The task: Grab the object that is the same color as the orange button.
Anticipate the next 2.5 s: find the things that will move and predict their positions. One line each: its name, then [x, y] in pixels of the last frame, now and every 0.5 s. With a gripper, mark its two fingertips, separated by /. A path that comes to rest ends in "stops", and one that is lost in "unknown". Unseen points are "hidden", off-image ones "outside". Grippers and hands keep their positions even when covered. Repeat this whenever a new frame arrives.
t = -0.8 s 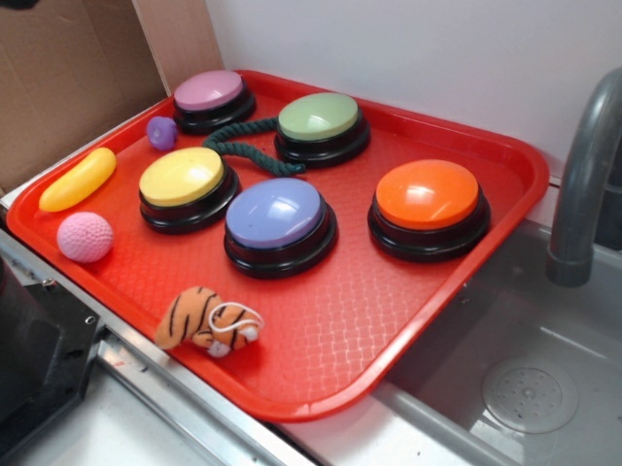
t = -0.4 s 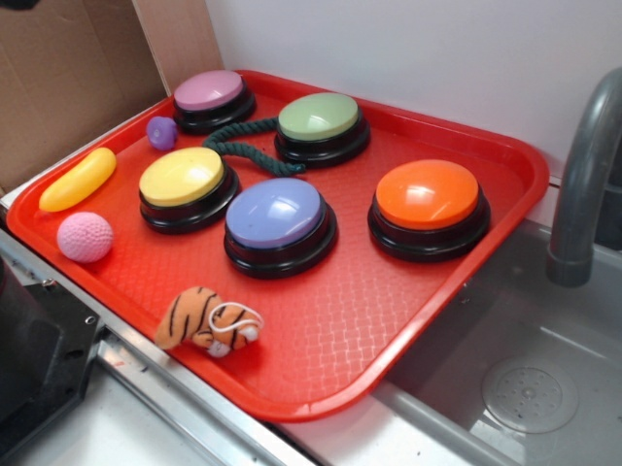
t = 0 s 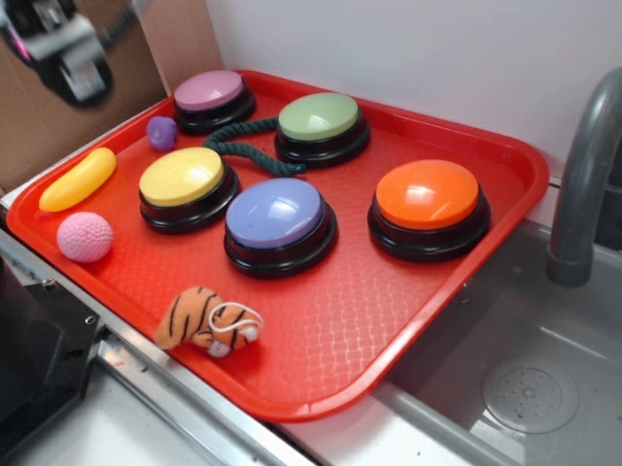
orange striped plush tiger: [209, 322] [209, 322] [206, 318] [200, 308] [194, 298] [189, 290]
robot's right gripper: [72, 72]/[106, 100] [194, 198]/[218, 251] [213, 282]/[241, 341] [208, 322]/[232, 374] [198, 323]/[220, 359] [183, 248]/[213, 279]

